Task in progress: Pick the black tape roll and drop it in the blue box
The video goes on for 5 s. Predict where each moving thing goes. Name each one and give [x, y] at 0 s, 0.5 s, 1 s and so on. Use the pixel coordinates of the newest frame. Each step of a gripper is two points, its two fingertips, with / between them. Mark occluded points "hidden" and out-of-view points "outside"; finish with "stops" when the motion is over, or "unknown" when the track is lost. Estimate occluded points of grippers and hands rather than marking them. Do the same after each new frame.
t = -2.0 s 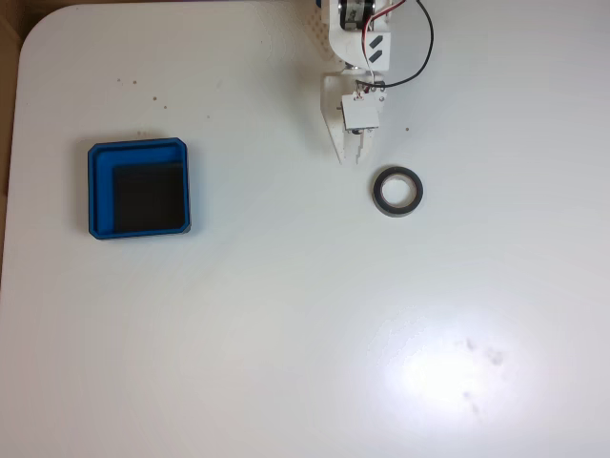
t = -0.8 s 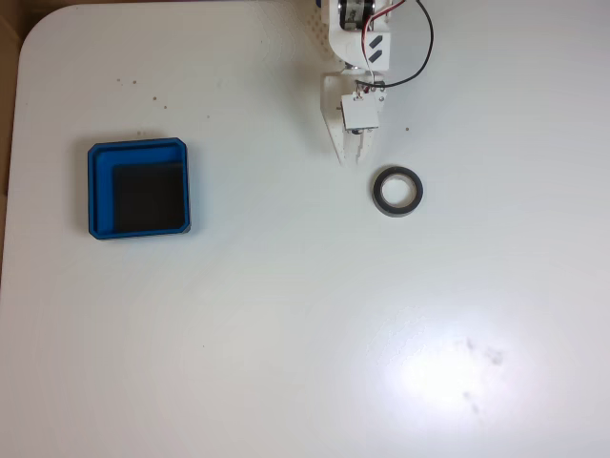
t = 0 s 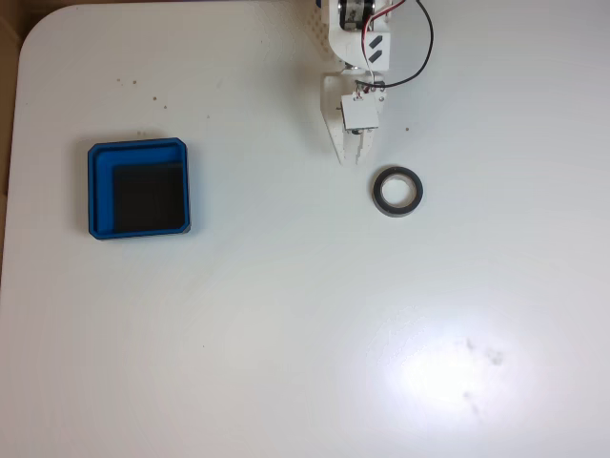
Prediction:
white robot gripper: [341, 163]/[357, 163] [351, 164]/[368, 163] [389, 159]/[404, 156] [390, 160]/[405, 156] [409, 169]/[424, 164] [417, 170]/[433, 164] [414, 169]/[429, 163] [415, 180]/[430, 174] [415, 189]/[429, 182] [407, 189]/[423, 182] [402, 189]/[418, 182]

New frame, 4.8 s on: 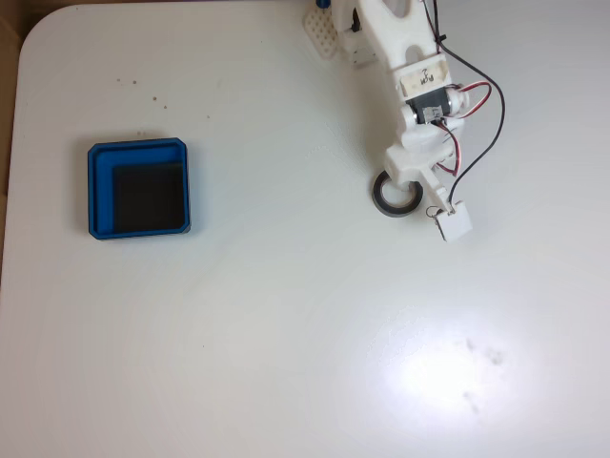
black tape roll: [397, 192] [397, 192] [397, 192] [397, 192] [397, 192] [395, 193] [392, 195] [400, 199] [334, 200] [235, 165] [201, 145]
white robot gripper: [402, 189]/[418, 182] [401, 189]/[418, 182] [400, 189]/[417, 182] [400, 189]/[418, 182] [400, 189]/[418, 182] [400, 189]/[415, 183] [402, 188]/[412, 184] [410, 190]/[420, 185] [349, 193]/[360, 192] [252, 165]/[263, 170] [218, 147]/[229, 154]

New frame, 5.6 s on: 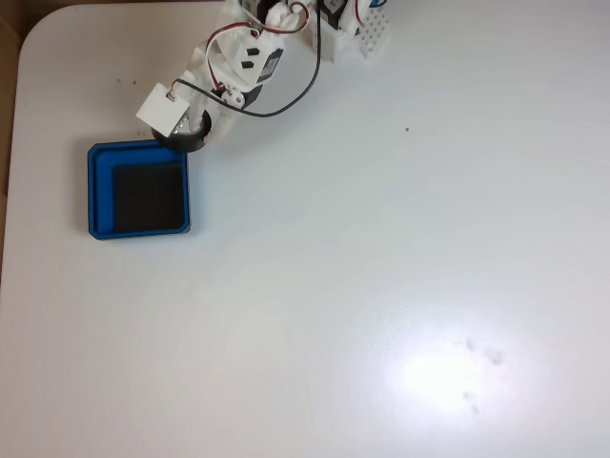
black tape roll: [182, 128] [152, 162] [129, 172] [129, 172] [130, 172] [135, 175] [136, 181] [143, 186] [151, 192] stops
white robot gripper: [196, 131]/[209, 139] [163, 164]/[176, 174] [140, 177]/[152, 187] [140, 177]/[152, 187] [142, 177]/[154, 187] [147, 179]/[160, 189] [147, 184]/[159, 194] [153, 177]/[167, 188] [159, 170]/[175, 183] [191, 148]/[208, 162] [226, 147]/[245, 158]

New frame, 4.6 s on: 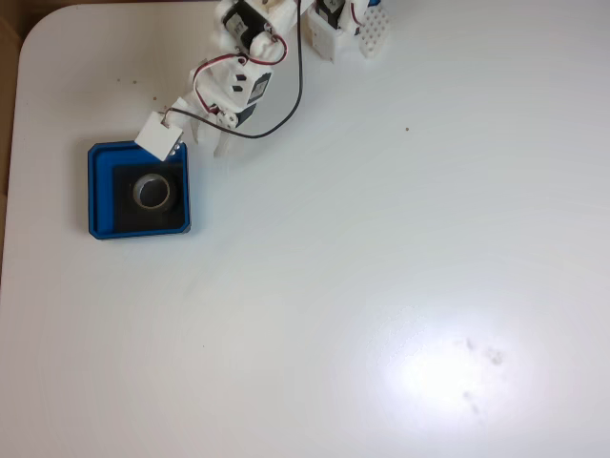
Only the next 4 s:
white robot gripper: [198, 143]/[215, 156] [233, 148]/[252, 158] [268, 153]/[288, 160] [302, 162]/[324, 167] [326, 167]/[350, 168] [344, 169]/[368, 169] [343, 169]/[365, 169] [343, 168]/[362, 168] [342, 168]/[358, 168]

